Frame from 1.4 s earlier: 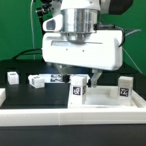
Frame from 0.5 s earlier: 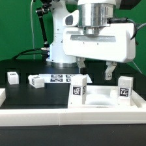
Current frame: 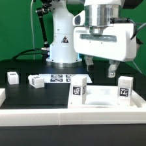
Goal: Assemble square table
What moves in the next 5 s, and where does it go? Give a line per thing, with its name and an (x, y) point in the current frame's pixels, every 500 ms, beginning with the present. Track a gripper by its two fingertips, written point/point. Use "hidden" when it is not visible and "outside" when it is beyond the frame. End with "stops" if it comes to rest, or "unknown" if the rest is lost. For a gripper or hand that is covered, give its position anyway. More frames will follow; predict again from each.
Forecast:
white square tabletop: (102, 100) (102, 100) (102, 100) (102, 100) (102, 100) (102, 100) (102, 100) (102, 100) (102, 100) (102, 100) (98, 99)
white table leg: (78, 90) (78, 90) (78, 90) (78, 90) (78, 90) (78, 90) (79, 90) (81, 91) (84, 92) stops
white table leg: (125, 91) (125, 91) (125, 91) (125, 91) (125, 91) (125, 91) (126, 91) (127, 91) (129, 90) (129, 90) (126, 89)
gripper: (91, 72)/(108, 77) (96, 73)/(109, 78) (100, 74)/(106, 80) (102, 74)/(106, 81) (104, 77)/(108, 84) (100, 81)/(105, 89) (97, 85)/(102, 94) (97, 88)/(100, 94) (94, 90)/(95, 91) stops

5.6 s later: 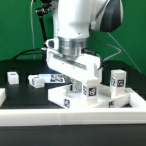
white square tabletop: (89, 97) (87, 95) (89, 94) (91, 92) (89, 90) (87, 89) (86, 89) (84, 90) (84, 91) (84, 92) (87, 94)
white table leg: (90, 91) (97, 90) (104, 86) (112, 82) (113, 79) (113, 77) (113, 77) (110, 76) (107, 76) (104, 75) hidden
white table leg: (118, 83) (116, 81) (110, 77) (104, 74) (96, 71) (90, 70) (87, 70) (82, 71) (75, 72) (68, 73) (67, 75)
gripper: (71, 89)/(73, 90) (67, 89)/(69, 90) (64, 89)/(66, 90) (63, 89)/(65, 89) (62, 89)/(64, 89) (63, 89)/(65, 88) (64, 90)/(66, 90) (62, 90)/(64, 90) (73, 93)/(74, 93) (71, 95)/(72, 94) (87, 100)/(87, 99)

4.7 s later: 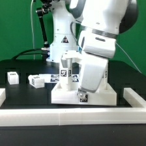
white square tabletop: (84, 92) (89, 96) (94, 97) (99, 99) (104, 100) (104, 100) (104, 100) (104, 100) (99, 99) (92, 98) (92, 98)
white table leg: (103, 75) hidden hidden hidden hidden (117, 80) (117, 80) (117, 80) (117, 80) stops
white table leg: (66, 74) (68, 76) (71, 77) (75, 79) (78, 80) (78, 80) (78, 80) (79, 80) (79, 78) (79, 76) (79, 76)
gripper: (77, 96)/(77, 95) (89, 102)/(89, 101) (92, 104)/(91, 103) (103, 107)/(103, 105) (105, 107)/(104, 105) (106, 108)/(100, 98) (83, 81)/(82, 74) (69, 75)/(72, 69) (61, 75)/(72, 71) (48, 64)/(62, 62) (47, 65)/(61, 63)

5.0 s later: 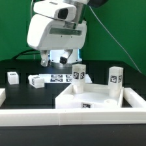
gripper: (47, 65)/(61, 63) (33, 69)/(50, 66) (33, 68)/(51, 64) (32, 71)/(51, 66) (35, 76)/(52, 72) (36, 81)/(52, 76) (35, 84)/(50, 78) (31, 86)/(45, 79) (28, 87)/(43, 80) (26, 86)/(43, 83) (25, 86)/(42, 83)

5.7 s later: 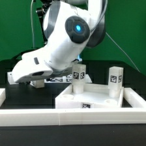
white table leg: (36, 81) (36, 81) (36, 81) (37, 80) (35, 76) (33, 70) (33, 65) (31, 64) (32, 64) (38, 57) (43, 55)
gripper: (28, 84)/(45, 81) (28, 84)/(45, 81) (31, 84)/(42, 82) (33, 83)/(41, 82) (31, 72)/(39, 71) (29, 72)/(37, 71) (29, 66)/(38, 65) (28, 61)/(37, 60) (23, 59)/(33, 60) (33, 51)/(44, 52) (32, 48)/(44, 49)

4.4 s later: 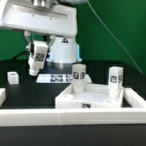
white table leg: (38, 57) (39, 54) (58, 58) (76, 62) (88, 65) (95, 70) (97, 73) (100, 76) (105, 79) (111, 80) (112, 81)
gripper: (31, 52)/(42, 54) (32, 48)/(44, 49) (48, 52)/(60, 52) (69, 56)/(81, 55) (77, 59)/(90, 58) (89, 65)/(101, 64) (91, 66)/(104, 66) (94, 71)/(106, 71) (99, 73)/(111, 72) (105, 73)/(117, 73) (106, 74)/(118, 74)

